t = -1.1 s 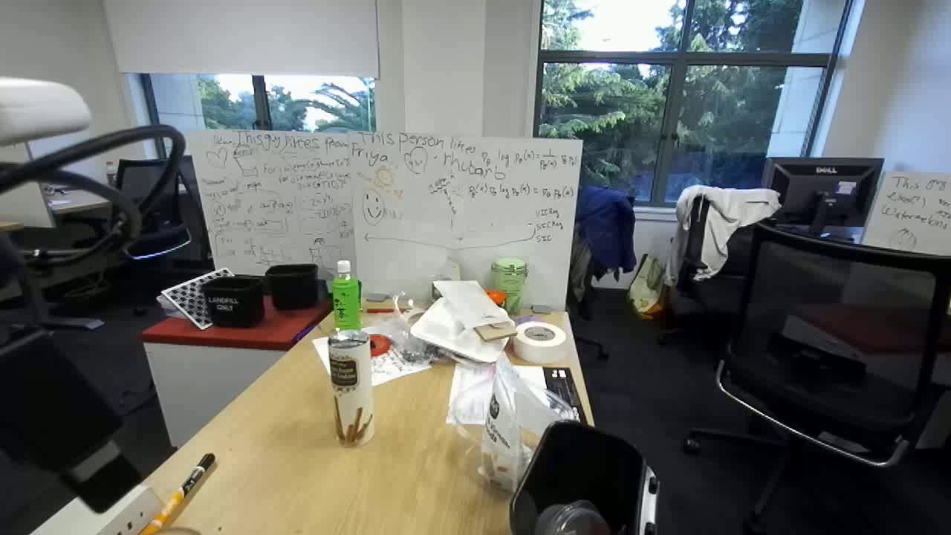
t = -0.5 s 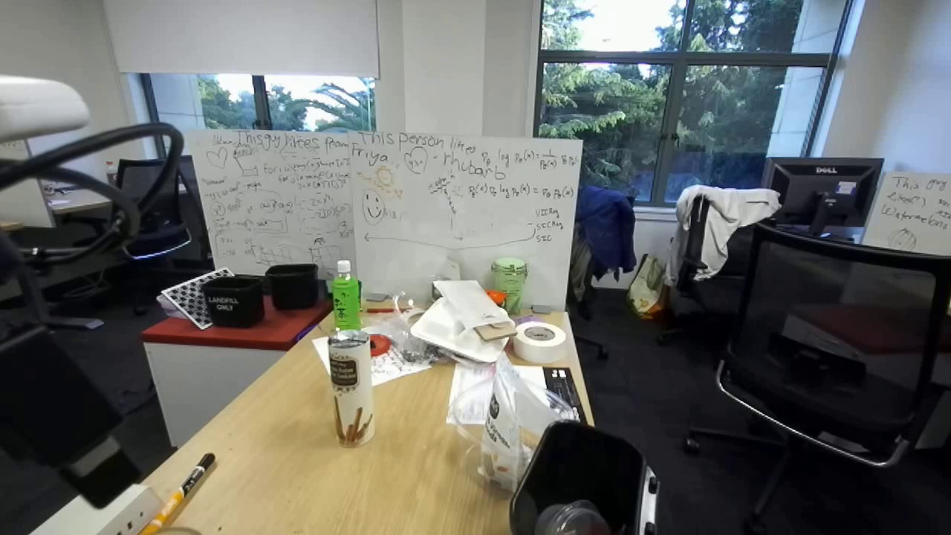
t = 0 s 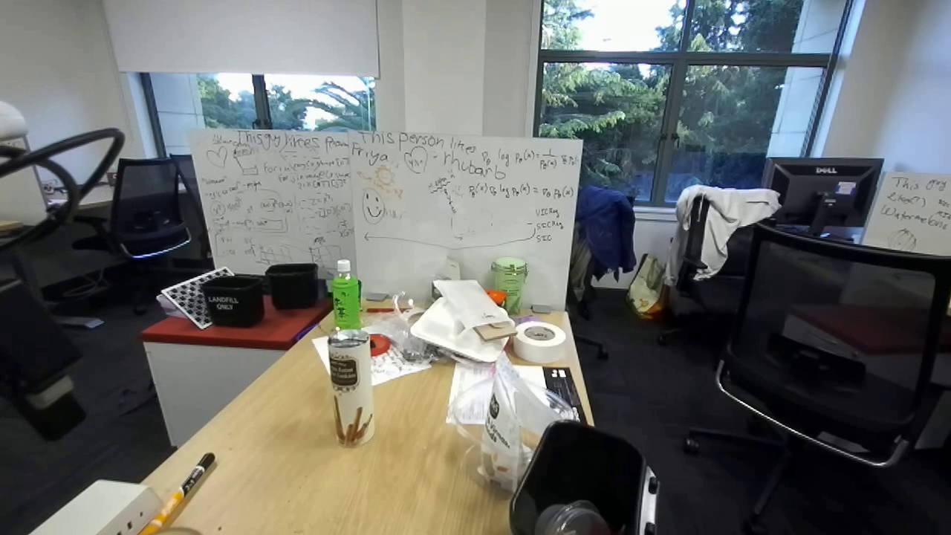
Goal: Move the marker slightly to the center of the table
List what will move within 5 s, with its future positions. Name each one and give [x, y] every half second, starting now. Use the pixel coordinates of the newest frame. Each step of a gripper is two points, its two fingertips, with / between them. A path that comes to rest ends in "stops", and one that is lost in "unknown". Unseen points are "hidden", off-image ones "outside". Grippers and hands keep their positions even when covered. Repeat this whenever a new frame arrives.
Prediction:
gripper: [75, 422]/outside [58, 413]/outside [46, 409]/outside [83, 356]/outside [95, 352]/outside [104, 350]/[7, 375] [106, 343]/[13, 366] [169, 374]/[92, 396] [206, 420]/[140, 433] [217, 448]/[155, 458] [219, 457]/[165, 465]

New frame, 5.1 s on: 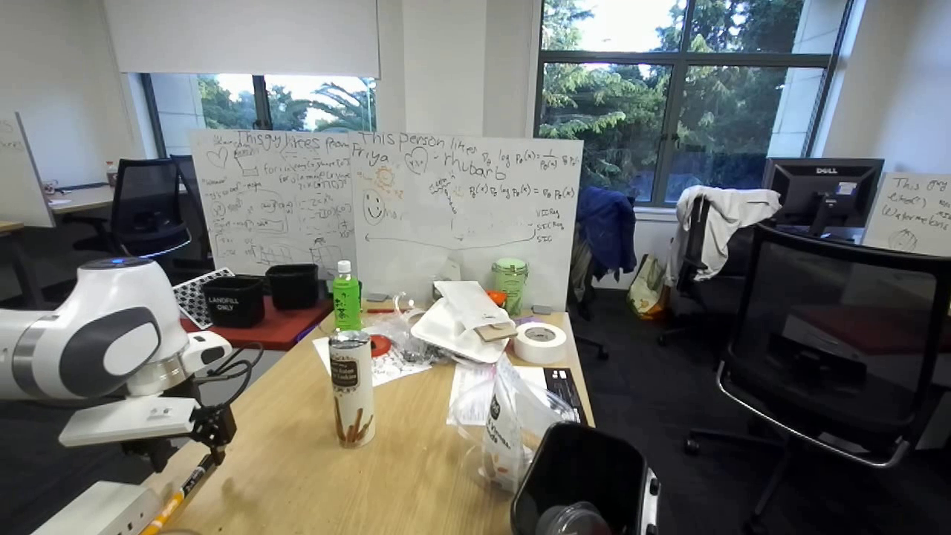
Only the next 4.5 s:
orange marker with black cap: [177, 496] [189, 496] [200, 495] [226, 488] [279, 468] [300, 490] [303, 517] stops
gripper: [219, 458]/[165, 466] [211, 471]/[183, 476] [207, 472]/[196, 474] [252, 442]/[242, 444] [299, 427]/[289, 431] [305, 454]/[295, 461] [306, 497]/[295, 505] [312, 482]/[280, 504] [269, 437]/[206, 475] [185, 425]/[106, 464]

